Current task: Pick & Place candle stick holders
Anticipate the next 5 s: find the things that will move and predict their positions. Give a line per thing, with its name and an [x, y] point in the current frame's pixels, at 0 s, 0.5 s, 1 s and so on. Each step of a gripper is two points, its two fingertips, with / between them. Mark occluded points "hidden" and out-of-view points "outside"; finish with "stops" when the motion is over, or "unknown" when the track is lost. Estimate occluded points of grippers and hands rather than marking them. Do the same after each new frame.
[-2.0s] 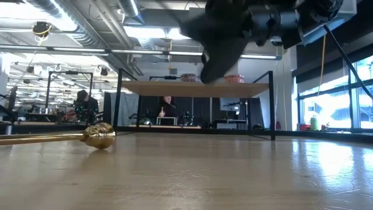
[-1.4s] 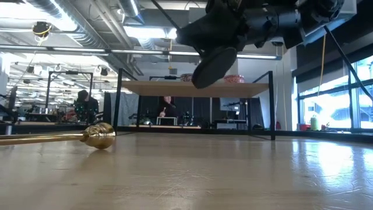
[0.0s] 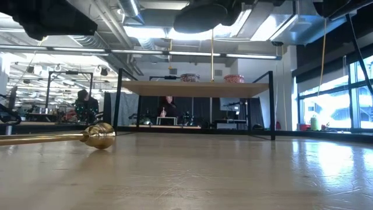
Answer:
black candlestick holder: [199, 13] [201, 10] [201, 8] [201, 7] [201, 10] [197, 15] [176, 15] [164, 21] [166, 33] [167, 46] [167, 46]
robot's left gripper: [95, 32]/[97, 28] outside outside outside outside outside outside [161, 5]/[161, 5] [166, 37]/[167, 37] [170, 50]/[171, 50] [170, 50]/[170, 50]

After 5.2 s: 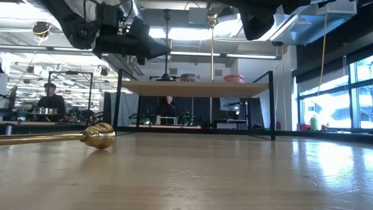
robot's left gripper: [171, 51]/[171, 51] [172, 54]/[172, 54] [172, 55]/[172, 55] [172, 55]/[173, 54] [167, 54]/[170, 50] [147, 52]/[149, 47] [137, 60]/[136, 52] [128, 81]/[128, 74] [129, 66]/[127, 55] [128, 70]/[127, 60] [127, 88]/[126, 81]
robot's right gripper: outside outside outside outside outside outside outside [189, 20]/[189, 20] [188, 43]/[188, 43] [203, 82]/[203, 82] [304, 124]/[301, 126]

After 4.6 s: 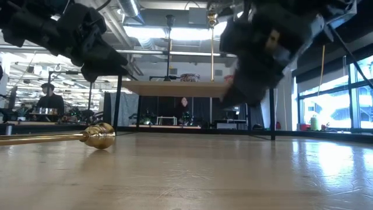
robot's left gripper: [128, 73]/[127, 63] [126, 91]/[126, 85] [128, 91]/[128, 84] [132, 86]/[131, 79] [131, 86]/[129, 78] [131, 85]/[128, 77] [132, 83]/[129, 75] stops
robot's right gripper: [218, 104]/[217, 105] [323, 112]/[318, 115] outside outside outside outside outside outside outside outside outside

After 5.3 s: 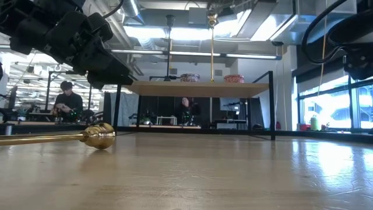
blue patterned candle tin: hidden hidden hidden hidden hidden hidden hidden hidden hidden [357, 90] [293, 51]
robot's left gripper: [132, 82]/[128, 74] [132, 82]/[128, 73] [132, 82]/[128, 73] [131, 82]/[128, 73] [131, 82]/[128, 73] [131, 82]/[128, 73] [131, 82]/[128, 73] [131, 82]/[127, 73] [131, 82]/[127, 73] [133, 75]/[129, 61] [128, 59]/[122, 35]
robot's right gripper: outside outside outside outside outside outside outside outside outside outside [291, 51]/[291, 67]

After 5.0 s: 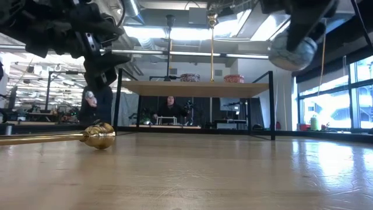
blue patterned candle tin: [293, 51] [249, 57] [227, 54] [224, 54] [222, 58] [221, 65] [219, 66] [217, 67] [209, 61] [181, 45] [152, 53]
robot's left gripper: [128, 59]/[122, 35] [145, 67]/[136, 46] [168, 65]/[165, 39] [196, 63]/[195, 38] [203, 70]/[203, 38] [208, 72]/[210, 37] [209, 75]/[212, 42] [208, 76]/[212, 49] [202, 73]/[205, 52] [174, 50]/[177, 30] [144, 55]/[149, 42]
robot's right gripper: [291, 51]/[291, 67] [251, 59]/[248, 72] [226, 59]/[226, 63] [218, 59]/[220, 61] [218, 60]/[220, 62] [217, 74]/[219, 73] [213, 72]/[215, 72] [212, 72]/[214, 71] [218, 74]/[219, 71] [226, 65]/[227, 60] [224, 63]/[226, 60]

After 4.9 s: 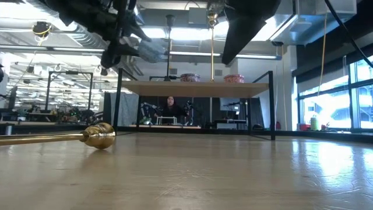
blue patterned candle tin: [153, 51] [148, 62] [146, 71] [145, 75] [141, 77] stops
robot's left gripper: [146, 55]/[151, 42] [142, 58]/[147, 49] [143, 77]/[149, 69] [141, 79]/[148, 70] [139, 80]/[148, 70] [135, 74]/[144, 66] [132, 65]/[135, 60] [134, 64]/[134, 64] [133, 67]/[133, 67] [133, 67]/[133, 67] [134, 75]/[134, 75]
robot's right gripper: [225, 63]/[227, 60] [222, 63]/[224, 60] [226, 71]/[228, 67] [224, 70]/[226, 66] [223, 70]/[225, 66] [221, 69]/[224, 66] [221, 69]/[224, 66] [232, 79]/[234, 74] [290, 122]/[271, 112] [277, 110]/[270, 100] [267, 102]/[266, 99]

